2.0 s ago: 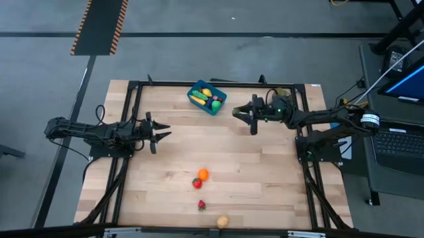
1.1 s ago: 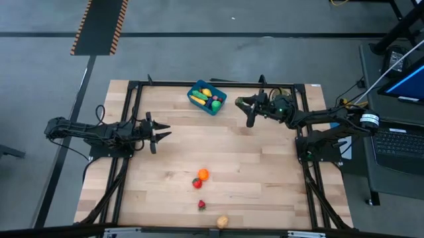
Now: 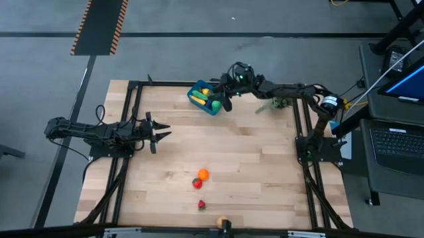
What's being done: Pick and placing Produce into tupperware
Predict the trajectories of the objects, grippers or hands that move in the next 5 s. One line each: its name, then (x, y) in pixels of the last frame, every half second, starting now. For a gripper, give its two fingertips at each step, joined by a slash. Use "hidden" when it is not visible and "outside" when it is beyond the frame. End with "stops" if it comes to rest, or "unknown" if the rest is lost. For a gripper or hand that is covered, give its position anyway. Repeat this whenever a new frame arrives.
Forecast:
robot's right gripper: (209, 97)/(209, 93) (206, 92)/(206, 89) (206, 89)/(207, 85) (208, 97)/(209, 94) (206, 98)/(207, 95) (206, 99)/(207, 96) (207, 98)/(209, 94) (213, 93)/(216, 87) (225, 108)/(227, 102) (238, 130)/(237, 122) (239, 130)/(238, 122)

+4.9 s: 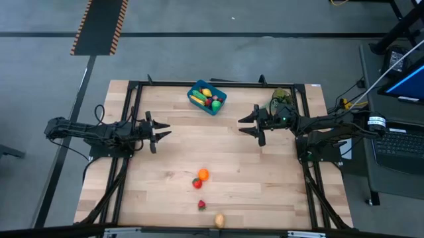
robot's left gripper: (171, 126)/(172, 131) (171, 126)/(172, 134) (171, 124)/(172, 138) (171, 125)/(172, 138) (172, 125)/(172, 138) (180, 131)/(181, 145) (189, 137)/(191, 151) (199, 149)/(201, 164) (202, 162)/(205, 176) (201, 165)/(206, 178) (200, 166)/(206, 179)

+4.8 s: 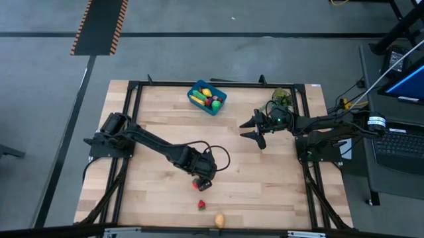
toy orange: hidden hidden (203, 175) hidden hidden hidden hidden (184, 157) (192, 153) (202, 149) (205, 144)
large red toy strawberry: (197, 183) (197, 183) (197, 183) (197, 183) (197, 183) (192, 184) (187, 184) stops
robot's left gripper: (200, 165)/(206, 178) (199, 169)/(205, 181) (202, 168)/(208, 180) (202, 168)/(207, 180) (202, 169)/(206, 178) (199, 167)/(201, 177) (195, 152)/(197, 163) (184, 144)/(187, 155) (193, 150)/(195, 161) (206, 142)/(206, 153) (210, 139)/(209, 149)

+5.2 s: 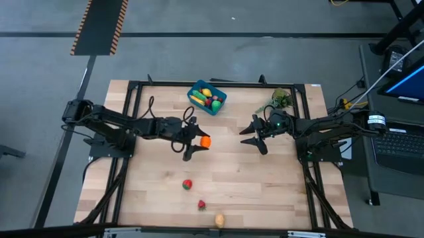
toy orange: (205, 141) (205, 128) (200, 110) (197, 99) (196, 91) (201, 85) (201, 82) (201, 84) stops
robot's left gripper: (210, 137)/(209, 148) (209, 124)/(209, 134) (202, 105)/(206, 114) (197, 93)/(201, 101) (197, 87)/(201, 95) (202, 81)/(205, 90) (202, 81)/(204, 89) (200, 82)/(202, 90) (201, 84)/(203, 92) stops
robot's right gripper: (241, 142)/(239, 134) (241, 142)/(239, 134) (240, 141)/(239, 133) (239, 137)/(238, 129) (238, 133)/(238, 125) stops

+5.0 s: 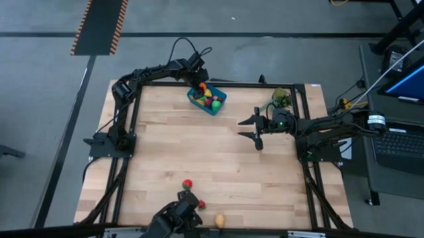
robot's left gripper: (202, 85)/(204, 93) (202, 85)/(204, 92) (202, 83)/(204, 94) (201, 81)/(203, 92) (196, 89)/(198, 100) (181, 110)/(184, 121) (172, 120)/(174, 133) (172, 121)/(174, 133) (173, 127)/(173, 140) (173, 134)/(171, 146) (174, 142)/(170, 155)

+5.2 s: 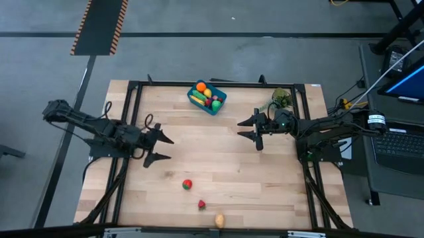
robot's left gripper: (174, 143)/(171, 157) (177, 155)/(174, 170) (177, 165)/(179, 180) (174, 177)/(181, 190) (181, 173)/(190, 183) (183, 176)/(193, 185) (180, 181)/(191, 189) (183, 179)/(194, 186) (182, 179)/(193, 186) stops
robot's right gripper: (237, 133)/(237, 125) (237, 133)/(237, 126) (238, 141)/(237, 132) (238, 147)/(237, 139) (240, 156)/(238, 148) (243, 164)/(239, 155) (244, 167)/(240, 159) stops

